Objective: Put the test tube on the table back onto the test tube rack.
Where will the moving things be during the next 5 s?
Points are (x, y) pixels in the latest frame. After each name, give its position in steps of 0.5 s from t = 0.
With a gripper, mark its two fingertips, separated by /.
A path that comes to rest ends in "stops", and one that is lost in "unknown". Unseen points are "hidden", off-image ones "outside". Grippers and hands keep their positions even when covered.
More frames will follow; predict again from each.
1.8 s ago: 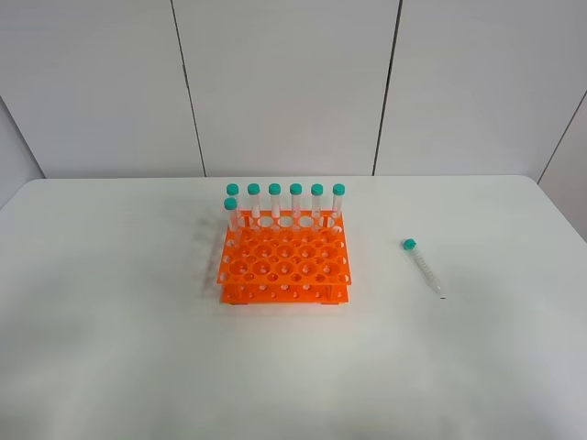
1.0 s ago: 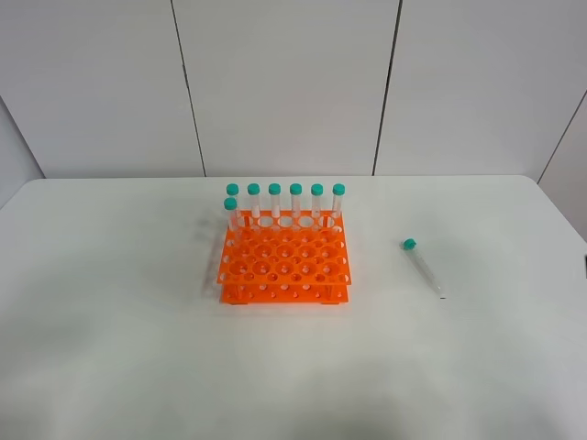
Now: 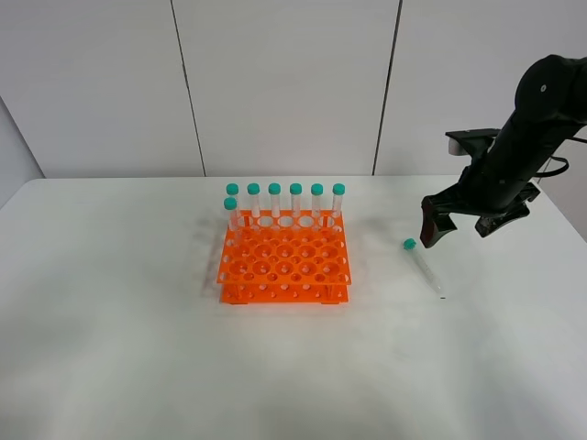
clear test tube with teal cap: (423, 266) (423, 266) (423, 266) (423, 266) (443, 245) (469, 218) (475, 201) (422, 212) (371, 246) (361, 238) (360, 232)
left gripper: outside outside outside outside outside outside outside outside outside (90, 191)/(88, 185) (196, 169)/(193, 164)
right gripper: (427, 247)/(482, 236) (414, 263)/(465, 253) (407, 274)/(456, 266) (409, 282)/(456, 272) (428, 256)/(466, 255) (451, 222)/(477, 233) (459, 203)/(475, 220) (420, 231)/(431, 237) (373, 268)/(379, 276) (362, 259)/(367, 269) (361, 253)/(366, 263)

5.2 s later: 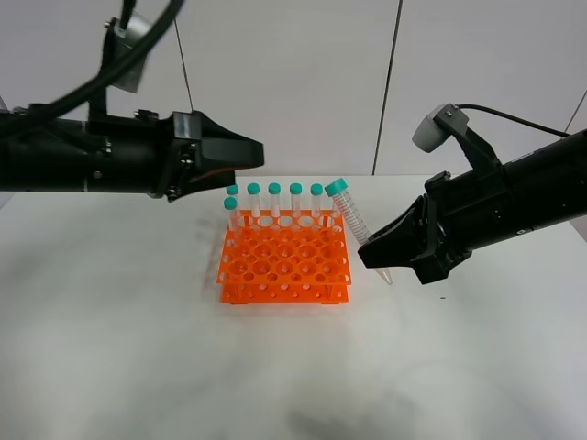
left gripper: (262, 156)/(259, 151) (329, 159)/(325, 155) (356, 181)/(350, 177) (356, 179)/(350, 176) (353, 179)/(349, 177) (351, 181)/(348, 178) (349, 182)/(346, 179) (347, 184)/(345, 180) stops
right gripper: (361, 253)/(366, 263) (361, 253)/(366, 263) (357, 251)/(362, 261) (358, 253)/(363, 263) (358, 254)/(363, 264) (356, 251)/(360, 263) (353, 247)/(356, 261) (351, 243)/(351, 258) (381, 211)/(397, 220) (442, 190)/(507, 170) (485, 200)/(557, 194)

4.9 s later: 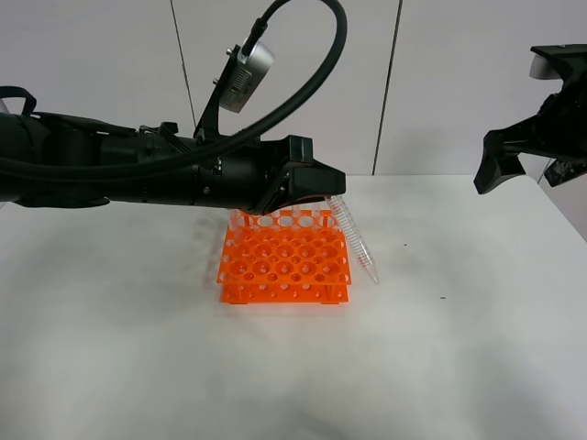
clear test tube with teal cap: (350, 232) (350, 232) (350, 232) (349, 235) (349, 236) (349, 236) (349, 236) (333, 187) (270, 128) (216, 141) (268, 192)
left gripper: (344, 184)/(342, 181) (344, 184)/(342, 181) (344, 184)/(342, 181) (344, 188)/(342, 184) (344, 188)/(342, 184) (344, 188)/(342, 184) (344, 188)/(342, 184) (319, 135)/(317, 130) (258, 68)/(256, 61) (212, 109)/(214, 81) (278, 177)/(273, 141)
right gripper: (479, 191)/(551, 183) (515, 251)/(585, 247) (580, 356)/(585, 356) outside outside outside outside outside outside outside outside

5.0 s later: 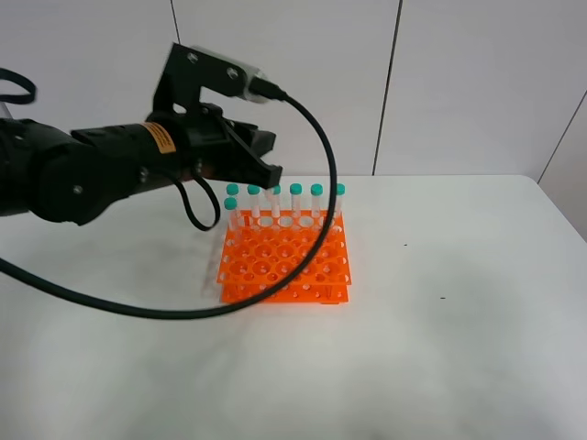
clear test tube with teal cap: (268, 192) (265, 213) (260, 215) (259, 220) (259, 221) (259, 225) (259, 229) stops
left gripper: (278, 177)/(273, 141) (283, 203)/(274, 175) (273, 205)/(265, 176) (274, 215)/(266, 183) (275, 216)/(268, 185) (276, 220)/(269, 189) (277, 227)/(269, 197) (277, 233)/(269, 205) (278, 232)/(268, 205) (278, 231)/(268, 206) (277, 226)/(266, 203)

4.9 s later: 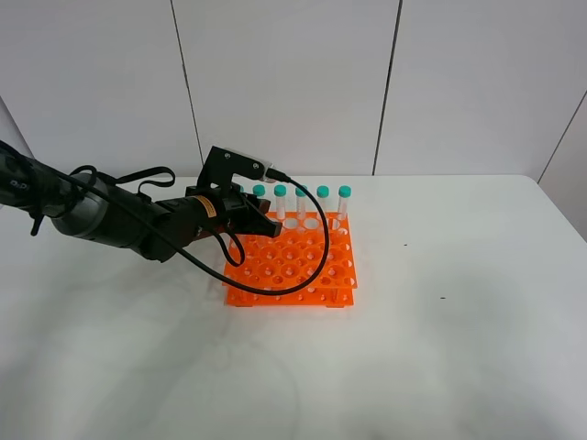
left gripper: (279, 230)/(268, 206) (268, 207)/(257, 184) (257, 185)/(247, 162) (229, 172)/(225, 152) (138, 197)/(160, 186) (49, 223)/(96, 221) (0, 307)/(42, 303) outside outside outside outside

